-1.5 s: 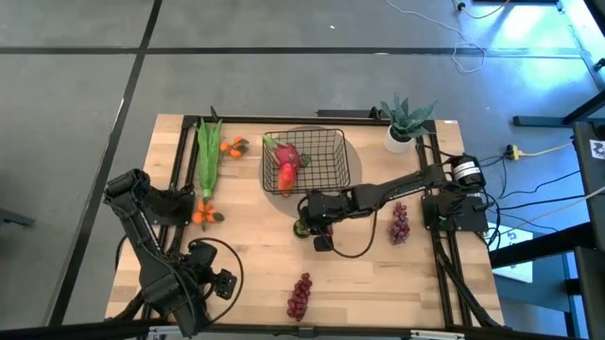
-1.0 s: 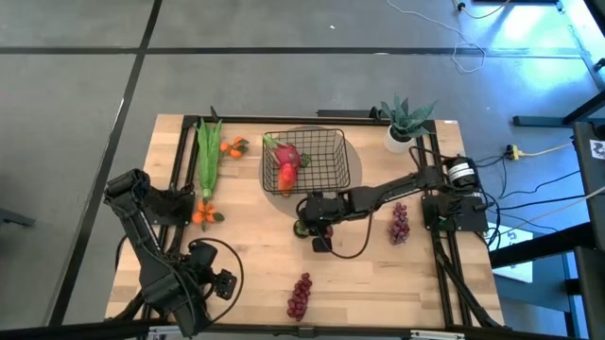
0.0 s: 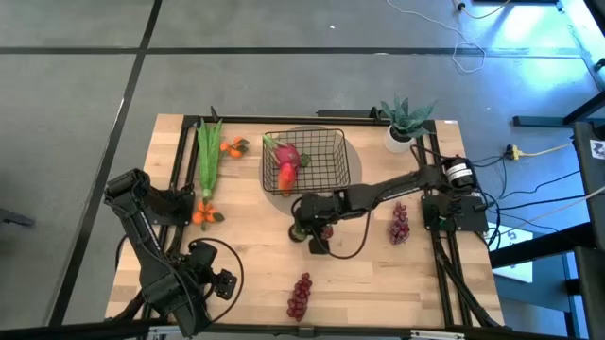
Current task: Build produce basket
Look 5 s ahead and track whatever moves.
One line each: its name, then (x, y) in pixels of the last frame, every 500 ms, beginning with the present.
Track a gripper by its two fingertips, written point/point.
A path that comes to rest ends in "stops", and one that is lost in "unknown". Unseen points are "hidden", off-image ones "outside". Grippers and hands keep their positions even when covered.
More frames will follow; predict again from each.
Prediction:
dark mangosteen with green cap: (298, 232) (297, 203) (296, 173) (300, 166) (304, 165) stops
robot's left gripper: (206, 261)/(227, 269) (206, 260)/(227, 269) (213, 251)/(232, 261) (234, 224)/(254, 234) (247, 195)/(267, 205) (247, 191)/(267, 201) (246, 194)/(266, 203) (245, 196)/(265, 206) (238, 202)/(258, 211) (219, 230)/(240, 239) (200, 252)/(222, 259)
robot's right gripper: (298, 232)/(298, 232) (284, 220)/(284, 220) (291, 171)/(291, 171) (306, 149)/(306, 149) (310, 154)/(310, 154) (308, 159)/(308, 158) (304, 158)/(305, 154) (305, 146)/(306, 141) (307, 138)/(308, 131) (321, 167)/(318, 160) (345, 210)/(339, 204)

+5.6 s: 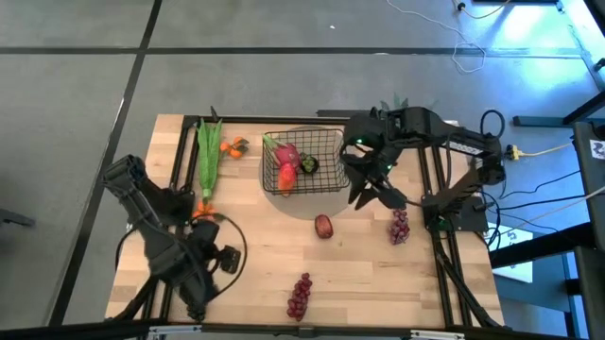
robot's left gripper: (209, 239)/(230, 246) (210, 178)/(231, 179) (205, 154)/(226, 154) (201, 152)/(221, 154) (203, 152)/(222, 156) (198, 165)/(216, 169) (199, 167)/(217, 170) (200, 163)/(218, 166) (203, 162)/(221, 165) stops
robot's right gripper: (355, 209)/(350, 204) (342, 193)/(338, 187) (329, 176)/(327, 169) stops

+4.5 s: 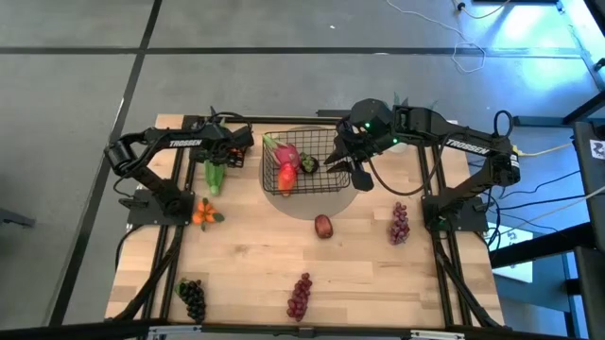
long green leafy vegetable: (215, 155) (213, 156) (212, 157) (213, 154) (218, 144) (245, 132) (305, 121) (340, 124) (338, 128) stops
robot's left gripper: (208, 158)/(226, 161) (206, 159)/(223, 163) (209, 161)/(220, 163) (210, 160)/(211, 160) (211, 156)/(211, 156) (238, 139)/(238, 139) (301, 132)/(301, 132) (333, 140)/(333, 140) stops
robot's right gripper: (327, 172)/(325, 164) (327, 172)/(325, 165) (327, 172)/(325, 165) (331, 174)/(329, 167) (335, 177)/(333, 170) (346, 175)/(344, 168) (356, 162)/(355, 155) stops

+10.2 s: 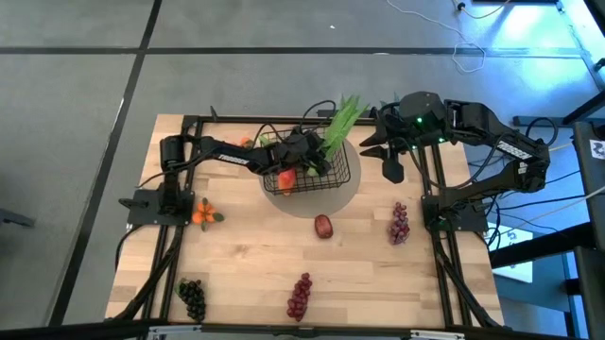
robot's left gripper: (327, 140)/(331, 146) (327, 138)/(332, 145) (327, 132)/(333, 143) (322, 127)/(329, 138) (292, 152)/(299, 164) (267, 196)/(272, 207) (260, 212)/(266, 222) (260, 210)/(266, 220) (259, 204)/(264, 216) stops
robot's right gripper: (360, 154)/(360, 146) (360, 154)/(360, 146) (360, 154)/(360, 146) (360, 154)/(360, 146) (360, 154)/(360, 146) (360, 154)/(360, 146) (360, 168)/(361, 162) (348, 198)/(351, 193) (338, 223)/(343, 219) (335, 230)/(340, 226) (327, 228)/(332, 224)

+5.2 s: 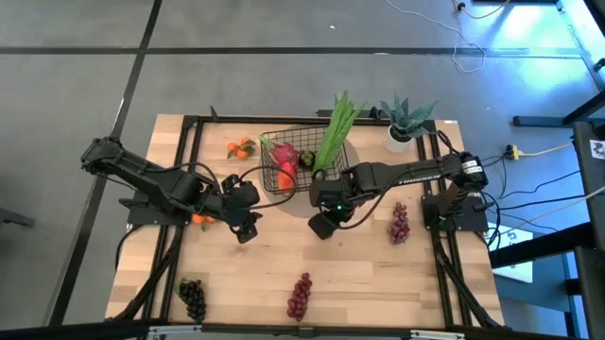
reddish-brown oval fruit: hidden hidden (323, 227) (323, 227) (324, 227) (325, 227) (330, 228) (341, 231) (318, 184) (305, 166) (302, 172)
robot's left gripper: (260, 204)/(264, 216) (260, 204)/(264, 216) (260, 204)/(264, 216) (260, 204)/(264, 216) (261, 204)/(264, 216) (261, 204)/(264, 216) (261, 204)/(264, 216) (261, 204)/(264, 216) (262, 205)/(266, 217) (264, 185)/(271, 196) (264, 184)/(271, 195)
robot's right gripper: (326, 228)/(330, 224) (318, 226)/(326, 221) (313, 228)/(329, 218) (313, 233)/(329, 222) (314, 233)/(324, 225) (316, 233)/(326, 225) (318, 232)/(327, 223) (333, 239)/(339, 226) (315, 193)/(321, 180) (312, 165)/(316, 152) (309, 176)/(311, 164)

